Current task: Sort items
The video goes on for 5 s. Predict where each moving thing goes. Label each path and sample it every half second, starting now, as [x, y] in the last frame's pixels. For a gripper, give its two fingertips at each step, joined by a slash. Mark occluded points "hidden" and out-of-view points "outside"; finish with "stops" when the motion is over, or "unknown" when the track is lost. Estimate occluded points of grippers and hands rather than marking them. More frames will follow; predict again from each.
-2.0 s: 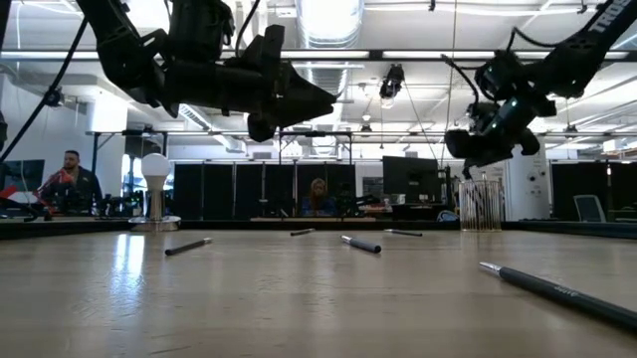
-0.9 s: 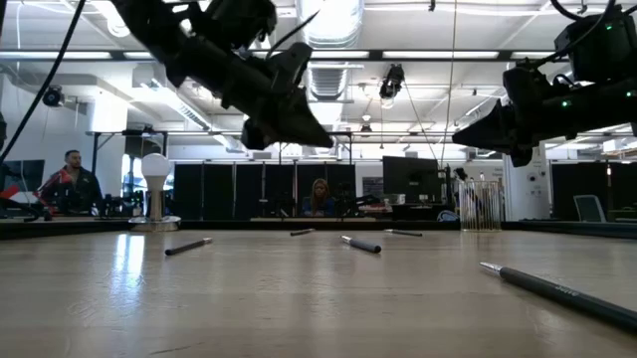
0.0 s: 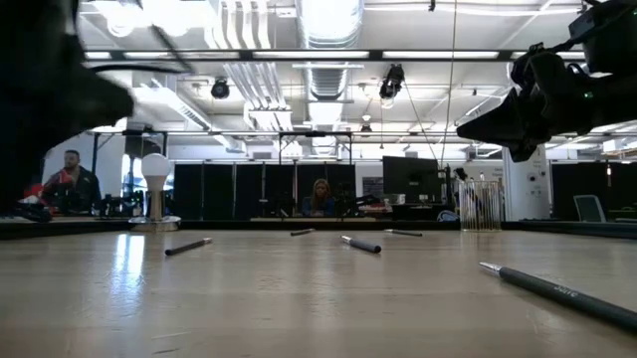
black pen with silver tip: hidden hidden hidden hidden hidden [102, 209] [226, 171] [316, 142] [320, 138] stops
robot's left gripper: outside outside outside outside outside [56, 188]/[56, 188] [259, 108]/[259, 108] [304, 91]/[304, 91] [308, 82]/[308, 82] [310, 76]/[310, 76] [310, 75]/[310, 75]
robot's right gripper: [456, 133]/[456, 133] [456, 132]/[456, 132] [456, 133]/[456, 133] [456, 133]/[456, 133] [456, 133]/[456, 133] [456, 133]/[456, 133] [453, 119]/[453, 119] [413, 97]/[412, 99] [351, 92]/[352, 105] [318, 89]/[322, 103] [301, 92]/[303, 96]

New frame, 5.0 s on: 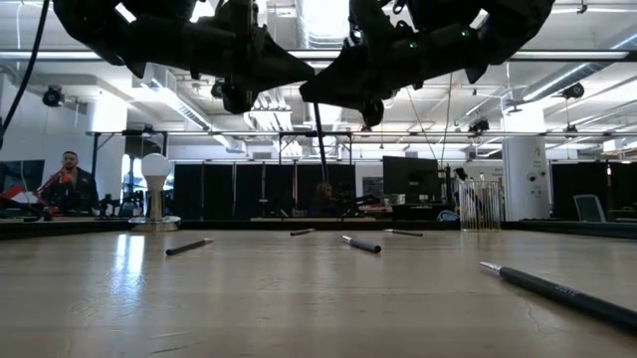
black pen with silver tip: [320, 135] [356, 128] [393, 120] [427, 119] [456, 132] [473, 151] [477, 172] [477, 175] [476, 181] [478, 193] [480, 201]
robot's left gripper: [310, 75]/[310, 75] [307, 76]/[309, 69] [290, 82]/[291, 75] [276, 104]/[277, 98] [275, 106]/[276, 100] [276, 105]/[276, 104] [275, 109]/[275, 109] [275, 111]/[275, 111] [275, 111]/[275, 111] [275, 111]/[275, 111] [274, 117]/[274, 117]
robot's right gripper: [301, 92]/[303, 96] [316, 88]/[316, 89] [371, 88]/[371, 88] [419, 98]/[419, 98] [446, 108]/[446, 108] [466, 133]/[466, 133] [464, 149]/[465, 149] [465, 151]/[466, 151] [468, 161]/[469, 161] [466, 163]/[470, 163] [453, 136]/[456, 137]

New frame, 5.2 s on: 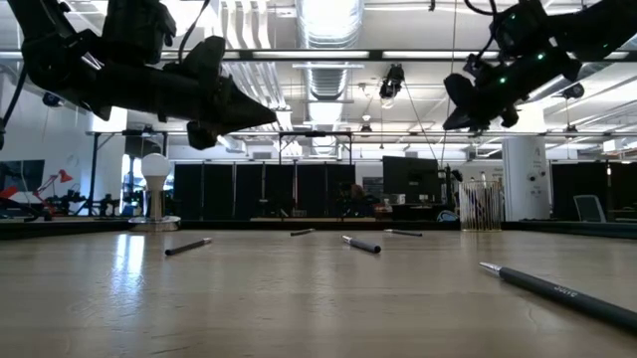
black pen with silver tip: [188, 247] [188, 247] [188, 247] [188, 247] [188, 247] [171, 245] [155, 242] [191, 201] [267, 150] [328, 129] [333, 126]
robot's left gripper: [273, 118]/[273, 118] [273, 121]/[273, 121] [270, 154]/[272, 151] [204, 187]/[211, 184] [199, 222]/[208, 220] [197, 245]/[206, 244] [208, 242]/[208, 242] [226, 185]/[226, 185] [300, 106]/[300, 106] [332, 98]/[332, 98] [340, 86]/[340, 86]
robot's right gripper: [444, 128]/[444, 128] [424, 128]/[424, 128] [431, 135]/[431, 135] [431, 134]/[431, 134] [430, 131]/[430, 131] [430, 130]/[430, 130] [430, 130]/[430, 130] [431, 131]/[431, 131] [426, 121]/[426, 121] [382, 104]/[384, 113] [341, 92]/[344, 104]

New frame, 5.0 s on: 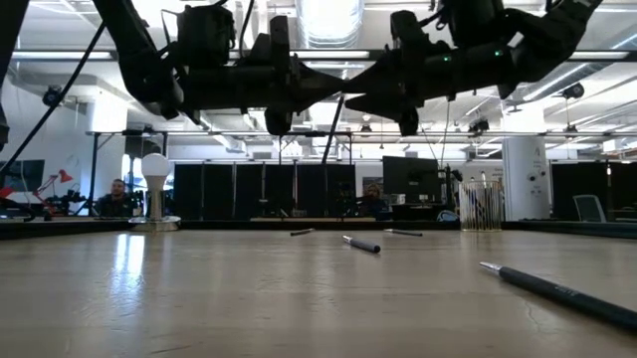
black pen with silver tip: [333, 126] [337, 125] [358, 119] [422, 107] [447, 122] [463, 156] [479, 190] [483, 200] stops
robot's left gripper: [340, 86]/[340, 86] [341, 85]/[341, 85] [324, 90]/[325, 85] [305, 117]/[305, 114] [304, 117]/[304, 117] [301, 121]/[301, 121] [303, 119]/[303, 119] [301, 130]/[301, 130] [299, 133]/[299, 133] stops
robot's right gripper: [341, 92]/[344, 104] [334, 99]/[335, 101] [352, 97]/[352, 98] [416, 91]/[416, 91] [441, 106]/[441, 106] [455, 124]/[455, 124] [462, 156]/[463, 156] [468, 160]/[474, 160] [461, 132]/[461, 132] [441, 128]/[441, 128] [425, 118]/[425, 118]

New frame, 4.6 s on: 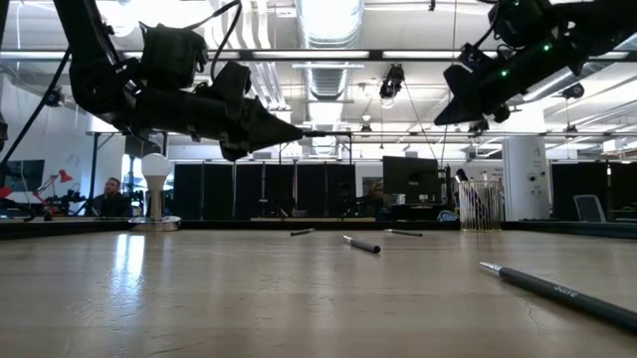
robot's left gripper: [298, 135]/[298, 135] [298, 135]/[298, 135] [284, 140]/[284, 140] [283, 142]/[283, 142] [283, 143]/[283, 143] [283, 146]/[283, 146] stops
robot's right gripper: [435, 124]/[435, 124] [423, 115]/[423, 115] [434, 119]/[434, 119] [439, 133]/[439, 133] [435, 133]/[435, 133] [478, 153]/[478, 153] [553, 170]/[560, 175] outside outside outside outside

